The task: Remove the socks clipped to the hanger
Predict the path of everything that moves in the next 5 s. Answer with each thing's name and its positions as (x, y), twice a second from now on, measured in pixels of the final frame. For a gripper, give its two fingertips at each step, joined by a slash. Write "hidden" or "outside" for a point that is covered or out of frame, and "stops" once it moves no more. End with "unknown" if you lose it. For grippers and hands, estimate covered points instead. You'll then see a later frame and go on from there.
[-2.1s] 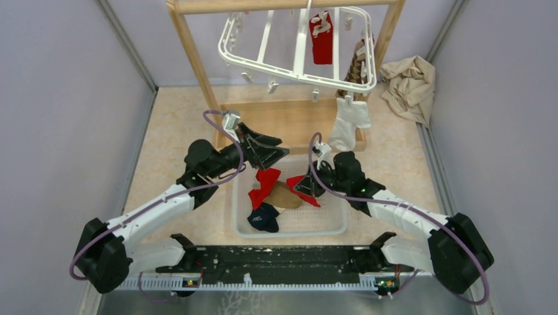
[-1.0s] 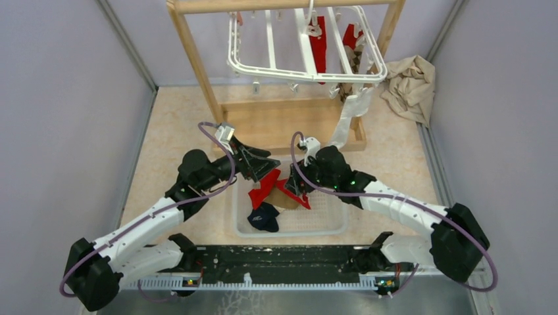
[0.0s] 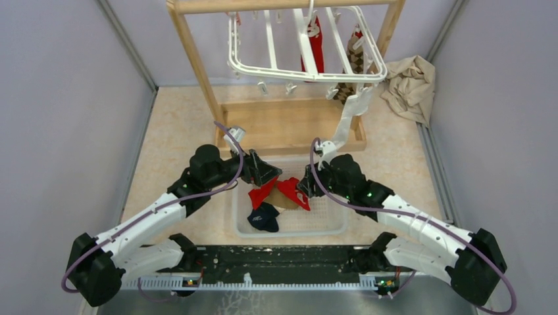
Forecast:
white sock: (350, 116) (352, 116) (354, 117) (352, 117) (354, 117) (352, 118) (346, 118) (334, 118) (318, 124) (306, 134) (308, 135)
brown argyle sock: (351, 70) (353, 70) (354, 71) (352, 73) (353, 72) (353, 72) (355, 72) (354, 74) (355, 84) (359, 94) (358, 94)
red patterned sock: (313, 45) (312, 44) (310, 44) (311, 42) (310, 43) (314, 43) (309, 43) (312, 44) (318, 47) (328, 52) (337, 52)
red and beige sock: (356, 50) (354, 49) (353, 49) (351, 48) (352, 49) (352, 48) (352, 48) (349, 54) (351, 62) (354, 70) (354, 68)
robot's left gripper: (268, 164)/(281, 170) (268, 165)/(282, 172) (269, 166)/(282, 173) (269, 166)/(282, 173) (269, 167)/(282, 174) (270, 168)/(283, 175) (277, 164)/(288, 171) (273, 140)/(285, 149) (268, 155)/(282, 163) (275, 140)/(286, 150) (288, 135)/(294, 146)
robot's right gripper: (298, 184)/(307, 179) (316, 168)/(333, 165) (342, 147)/(361, 150) (354, 139)/(367, 142) (346, 135)/(351, 134) (345, 136)/(346, 136) (329, 137)/(329, 137) (310, 144)/(310, 144) (290, 150)/(291, 150) (287, 163)/(287, 163) (287, 164)/(287, 163)

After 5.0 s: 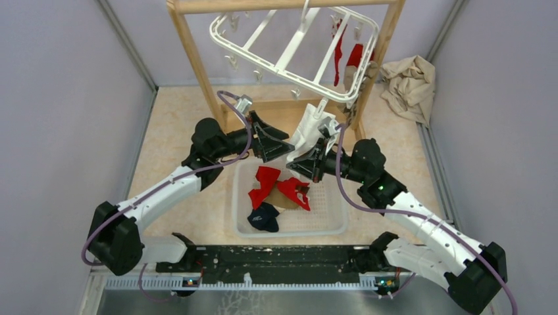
red patterned sock: (337, 52) (330, 51) (330, 51) (331, 51) (331, 51) (331, 51) (330, 51) (331, 50) (330, 49) stops
robot's left gripper: (289, 136)/(294, 147) (293, 135)/(297, 144) (298, 137)/(298, 138) (299, 133)/(299, 133) stops
robot's right gripper: (287, 164)/(287, 163) (286, 163)/(286, 163) (285, 162)/(285, 162) (295, 161)/(302, 152) (315, 146)/(326, 136) (328, 119)/(337, 113) (321, 111)/(329, 104) (319, 106)/(327, 98) (319, 101)/(326, 94) (321, 97)/(324, 93) (321, 96)/(323, 94)

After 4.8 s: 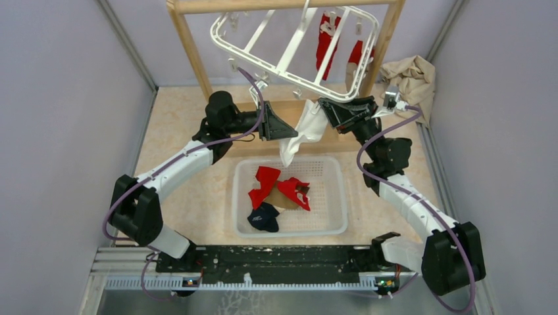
white sock: (304, 131) (304, 131) (303, 130) (304, 130) (305, 130) (305, 130) (306, 131) (303, 138) (283, 163) (275, 187) (282, 205)
robot's left gripper: (296, 132)/(297, 132) (296, 133)/(296, 133) (296, 131)/(297, 131) (298, 131)/(298, 131) (298, 131)/(298, 132) (298, 132)/(298, 132) (298, 132)/(299, 132) (296, 135)/(296, 135) (286, 152)/(286, 152) (279, 176)/(280, 176) (273, 181)/(279, 182)
robot's right gripper: (321, 96)/(323, 93) (319, 99)/(324, 94) (319, 108)/(326, 100) (322, 106)/(329, 98) (321, 100)/(329, 90) (316, 98)/(324, 89) (319, 93)/(320, 92) stops

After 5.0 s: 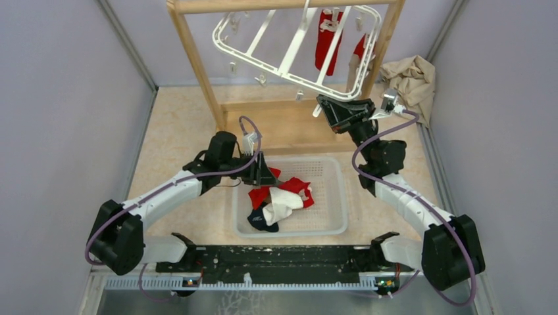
white sock: (282, 205) (285, 219) stops
brown argyle sock: (360, 96) (358, 97) (359, 94) (352, 80) (354, 80) (341, 74) (344, 73) (340, 71) (341, 74) (342, 75) (346, 74)
red patterned sock: (329, 43) (332, 51) (324, 56) (317, 46) (307, 53) (296, 45) (291, 56) (297, 47) (296, 46) (298, 46) (296, 50)
red and beige sock: (359, 60) (357, 69) (354, 70) (357, 58) (351, 54) (339, 47) (335, 47) (337, 46) (337, 48) (339, 47) (341, 49)
robot's left gripper: (273, 181)/(279, 182) (272, 177)/(279, 178) (273, 173)/(280, 175) (271, 173)/(283, 177) (271, 173)/(283, 177) (272, 172)/(284, 177) (273, 171)/(285, 176) (274, 168)/(286, 173) (280, 174)/(291, 180) stops
robot's right gripper: (319, 95)/(320, 94) (315, 107)/(319, 102) (317, 130)/(324, 125) (337, 126)/(348, 126) (356, 113)/(367, 115) (359, 101)/(369, 102) (350, 93)/(359, 93) (348, 101)/(357, 101) (362, 86)/(376, 81) (362, 76)/(376, 73) (366, 71)/(382, 68)

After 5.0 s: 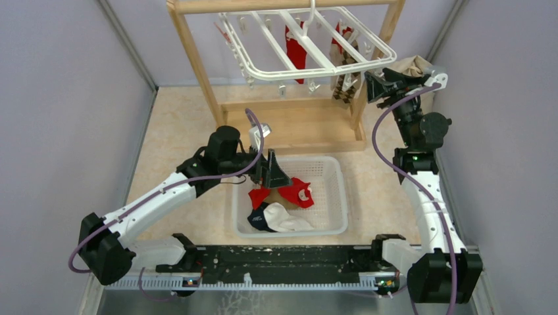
brown argyle sock: (346, 74) (345, 74) (348, 76) (361, 98) (364, 96) (356, 97) (337, 97) (331, 101) (323, 109) (302, 124) (323, 121)
white clip hanger: (306, 42) (307, 42) (305, 41) (301, 44) (299, 45) (303, 46) (307, 45) (309, 45) (301, 47) (283, 50) (289, 49)
red patterned sock: (296, 50) (296, 50) (305, 52) (327, 55) (338, 51) (356, 55) (360, 56) (366, 56) (355, 72) (332, 85) (349, 81)
red and beige sock: (341, 50) (345, 48) (341, 55) (361, 60) (360, 65) (373, 82) (365, 92) (355, 98) (343, 108) (325, 129) (349, 123)
robot's left gripper: (280, 175)/(292, 182) (280, 175)/(292, 183) (280, 176)/(292, 184) (280, 176)/(292, 184) (279, 174)/(291, 183) (278, 174)/(290, 183) (276, 174)/(289, 183) (275, 173)/(288, 181) (270, 172)/(284, 181) stops
robot's right gripper: (366, 71)/(383, 68) (373, 66)/(378, 65) (358, 72)/(362, 70) (339, 83)/(343, 81) (308, 90)/(311, 87) (270, 95)/(274, 92) (250, 91)/(253, 87) (245, 90)/(249, 87) (232, 101)/(239, 95) (240, 124)/(249, 116) (282, 141)/(292, 133)

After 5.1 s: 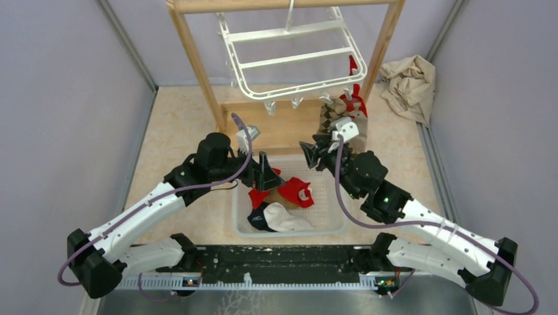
brown argyle sock: (330, 120) (332, 118) (331, 116) (323, 118) (316, 126) (308, 135) (300, 144) (297, 145) stops
red patterned sock: (354, 80) (350, 69) (341, 63) (333, 58) (343, 61) (344, 69) (345, 78) (346, 86) (341, 92) (344, 86) (345, 84)
red and beige sock: (356, 122) (364, 103) (363, 93) (359, 93) (364, 97) (352, 107) (340, 117) (337, 120) (331, 124) (343, 120) (337, 122)
robot's left gripper: (270, 174)/(284, 182) (271, 175)/(285, 182) (271, 173)/(286, 181) (271, 173)/(286, 180) (272, 173)/(287, 181) (280, 163)/(294, 172) (281, 165)/(294, 175) (287, 169)/(291, 175) (286, 174)/(286, 174) (285, 169)/(285, 169) (287, 164)/(287, 164)
robot's right gripper: (300, 141)/(312, 135) (350, 135)/(363, 137) (331, 132)/(342, 131) (315, 122)/(323, 117) (312, 134)/(318, 125) (300, 143)/(305, 134) (291, 154)/(296, 145) (285, 154)/(290, 143) (292, 155)/(301, 146) (297, 175)/(305, 162) (295, 184)/(300, 169)

